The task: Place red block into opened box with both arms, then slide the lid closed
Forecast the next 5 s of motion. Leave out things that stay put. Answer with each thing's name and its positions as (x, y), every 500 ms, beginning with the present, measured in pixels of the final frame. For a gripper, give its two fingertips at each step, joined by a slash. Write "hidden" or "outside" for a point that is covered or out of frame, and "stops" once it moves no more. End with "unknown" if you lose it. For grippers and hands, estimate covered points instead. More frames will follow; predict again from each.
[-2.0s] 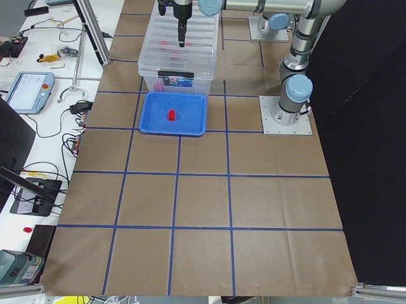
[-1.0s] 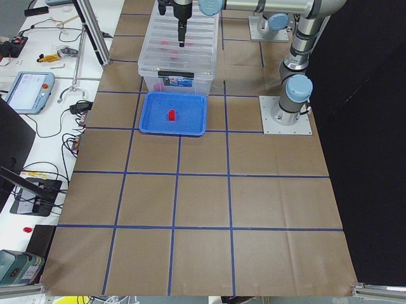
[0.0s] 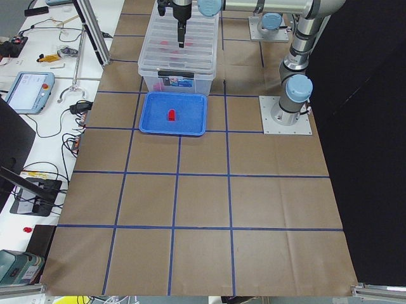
clear ribbed plastic lid: (181, 35) (181, 35) (181, 33) (182, 28) (183, 22) (184, 17) (185, 14) (185, 12) stops
robot's left gripper: (181, 47)/(182, 35) (181, 47)/(182, 35) (180, 47)/(182, 36) (180, 47)/(181, 36) (180, 47)/(181, 36) (180, 48)/(182, 36) (178, 48)/(185, 38) (176, 52)/(189, 43) (173, 56)/(191, 51) (171, 59)/(190, 56) (169, 69)/(188, 67)
robot's right gripper: (190, 1)/outside (191, 7)/(192, 0) (192, 7)/outside (193, 2)/outside outside outside outside outside outside outside outside

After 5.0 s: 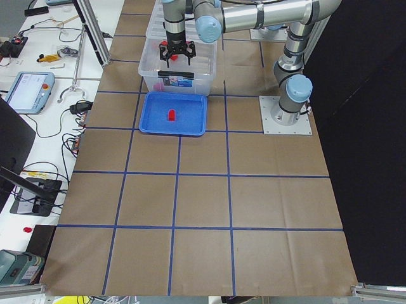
red block: (171, 115) (171, 115) (171, 115) (172, 113) (173, 102) (175, 92) (176, 78) (177, 63) (178, 60) hidden hidden
robot's left gripper: (169, 67)/(188, 65) (165, 90)/(183, 90) (164, 109)/(181, 110) (164, 117)/(180, 117) (168, 118)/(175, 118) (167, 104)/(174, 104) (174, 80)/(181, 81) (174, 60)/(181, 60) (175, 65)/(182, 65) (177, 77)/(183, 77) (174, 79)/(185, 78)

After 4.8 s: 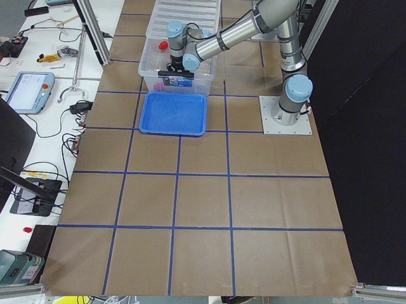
clear ribbed plastic lid: (185, 11) (185, 11) (185, 11) (185, 11) (185, 11) (185, 11) (185, 11) (185, 12) (184, 14) (184, 16) (183, 19)
robot's left gripper: (177, 80)/(183, 80) (170, 73)/(185, 73) (171, 55)/(188, 54) (171, 40)/(189, 37) (171, 40)/(185, 33) (174, 45)/(183, 35) (178, 45)/(181, 34) (183, 46)/(185, 35) stops

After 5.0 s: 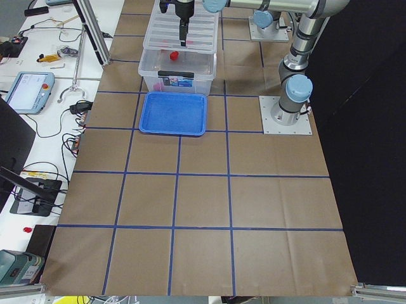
clear ribbed plastic lid: (183, 18) (183, 21) (182, 24) (182, 27) (182, 30) (181, 32) stops
robot's right gripper: outside outside outside (193, 0)/outside (193, 3)/outside (193, 5)/outside (193, 6)/(194, 1) (191, 1)/outside outside outside outside

